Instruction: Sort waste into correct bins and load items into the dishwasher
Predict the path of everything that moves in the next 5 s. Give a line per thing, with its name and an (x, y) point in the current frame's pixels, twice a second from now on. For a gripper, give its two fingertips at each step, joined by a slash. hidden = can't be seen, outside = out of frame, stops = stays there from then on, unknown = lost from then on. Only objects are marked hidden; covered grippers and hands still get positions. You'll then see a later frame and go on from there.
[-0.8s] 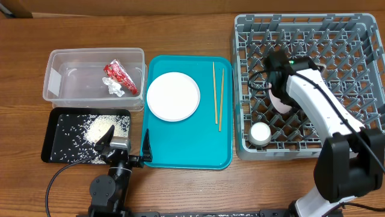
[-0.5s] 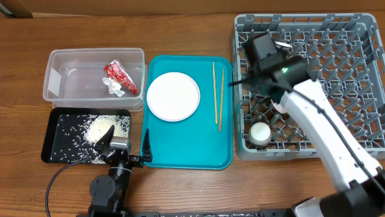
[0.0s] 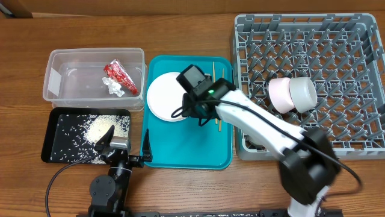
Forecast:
pale pink plate: (173, 96) (171, 114) (257, 69) (323, 48) (351, 75) (334, 55) (334, 42) stops
wooden chopstick: (215, 93) (215, 93) (215, 93) (215, 93) (215, 93) (215, 93) (215, 93) (215, 93) (214, 93) (212, 93) (208, 81)
robot's right gripper: (188, 110)/(202, 111) (203, 119)/(203, 119) (274, 66)/(274, 66) (366, 71)/(366, 71) (376, 79)/(376, 79) (334, 68)/(346, 69) (248, 78)/(260, 78) (205, 96)/(215, 95) (215, 99)/(219, 99) (213, 105)/(214, 105) (214, 86)/(214, 86)

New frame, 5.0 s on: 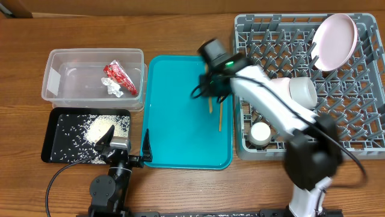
wooden chopstick: (221, 100) (221, 100) (221, 100) (220, 102) (211, 101) (241, 77) hidden hidden hidden hidden hidden
robot's right gripper: (214, 86)/(214, 86) (246, 81)/(253, 81) (202, 94)/(215, 91) (222, 104)/(227, 103) (211, 109)/(211, 109) (251, 64)/(251, 64) (242, 75)/(256, 74) (236, 97)/(274, 84) (303, 116)/(349, 107) (293, 127)/(332, 124) (276, 125)/(309, 120)

